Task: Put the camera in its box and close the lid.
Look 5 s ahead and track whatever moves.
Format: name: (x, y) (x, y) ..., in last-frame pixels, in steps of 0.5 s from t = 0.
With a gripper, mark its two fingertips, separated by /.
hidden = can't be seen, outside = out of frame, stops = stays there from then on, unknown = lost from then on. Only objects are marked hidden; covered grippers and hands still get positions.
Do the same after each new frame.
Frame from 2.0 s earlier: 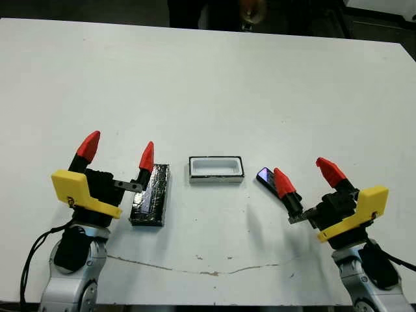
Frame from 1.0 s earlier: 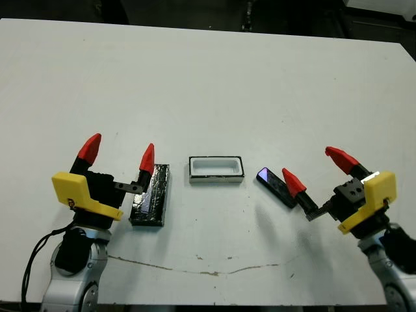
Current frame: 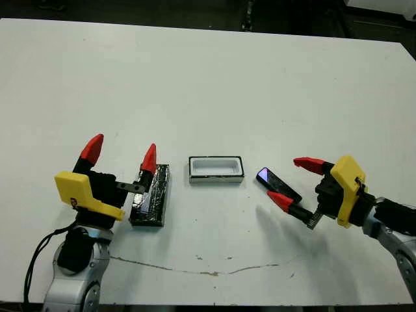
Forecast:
small black camera: (279, 188) (279, 188) (279, 188) (278, 189) (280, 187) (287, 128) (248, 135) (226, 150) (226, 157) (225, 159) (223, 160)
right gripper: (267, 192)/(294, 161) (270, 196)/(294, 170) (271, 196)/(286, 179) (273, 196)/(281, 182) (276, 194)/(283, 181) (285, 134)/(295, 120) (246, 140)/(249, 123) (226, 155)/(224, 140) (226, 163)/(224, 148) stops

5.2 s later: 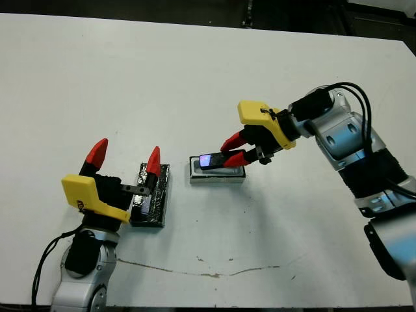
small black camera: (222, 160) (220, 163) (216, 166) stops
left gripper: (107, 138)/(158, 147) (107, 140)/(159, 148) (108, 141)/(159, 149) (108, 143)/(159, 150) (108, 142)/(159, 150) (107, 139)/(157, 149) (114, 146)/(162, 155) (123, 156)/(168, 157) (126, 161)/(171, 165) (129, 167)/(173, 172) (132, 173)/(175, 178)
right gripper: (223, 165)/(221, 150) (220, 169)/(217, 154) (216, 172)/(213, 157) (218, 162)/(216, 140) (241, 141)/(247, 109) (277, 129)/(305, 97) (256, 177)/(276, 163) (259, 174)/(264, 170) (257, 174)/(262, 170) (256, 174)/(260, 171) (254, 174)/(258, 171)

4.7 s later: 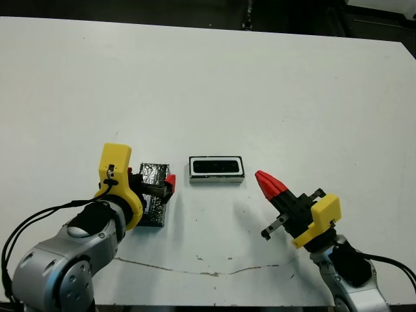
glossy black box lid: (150, 195) (150, 195) (149, 195) (149, 196) (143, 159) (156, 129) (167, 144) (173, 160) (186, 166) (193, 165) (200, 164)
left gripper: (131, 169)/(174, 175) (133, 175)/(175, 180) (133, 181)/(171, 185) (135, 184)/(168, 189) (131, 145)/(162, 161) (153, 111)/(172, 140) (170, 126)/(179, 158) (179, 143)/(184, 173) (192, 149)/(197, 180) (199, 149)/(205, 179) (205, 147)/(211, 177)
right gripper: (255, 174)/(259, 171) (254, 174)/(257, 171) (253, 174)/(256, 171) (252, 173)/(256, 170) (251, 173)/(254, 171) (251, 174)/(254, 171) (264, 164)/(268, 162) (283, 151)/(287, 149) stops

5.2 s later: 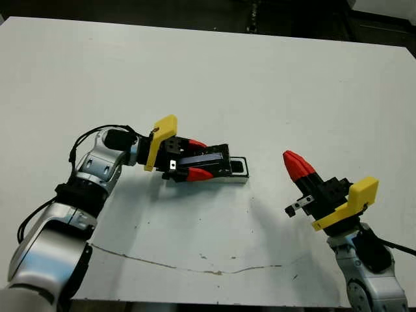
glossy black box lid: (202, 163) (210, 163) (224, 165) (225, 166) (230, 169) (231, 169) (228, 169) (225, 169) (222, 168) stops
left gripper: (207, 147)/(213, 176) (217, 147)/(221, 177) (230, 149)/(235, 178) (232, 149)/(236, 179) (235, 153)/(238, 184) (236, 147)/(240, 185) (229, 154)/(237, 195) (189, 130)/(205, 167) (148, 106)/(173, 139) (176, 112)/(200, 129) (225, 150)/(234, 156)
right gripper: (283, 153)/(287, 150) (283, 154)/(287, 151) (287, 153)/(291, 151) (289, 153)/(293, 150) (291, 153)/(294, 150) (291, 153)/(294, 150) (291, 153)/(294, 150) (290, 153)/(294, 150) (290, 153)/(294, 150) (293, 152)/(297, 149) (300, 150)/(304, 148)

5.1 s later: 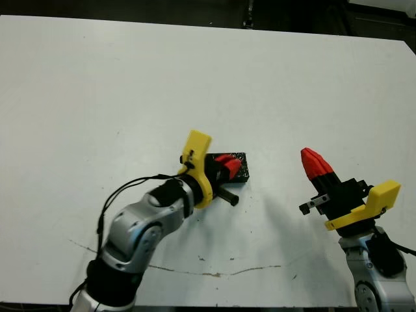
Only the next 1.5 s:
left gripper: (235, 157)/(240, 162) (235, 163)/(239, 165) (211, 154)/(214, 157) (132, 86)/(137, 88)
right gripper: (301, 150)/(306, 148) (302, 151)/(307, 148) (303, 151)/(308, 149) (310, 148)/(315, 146)

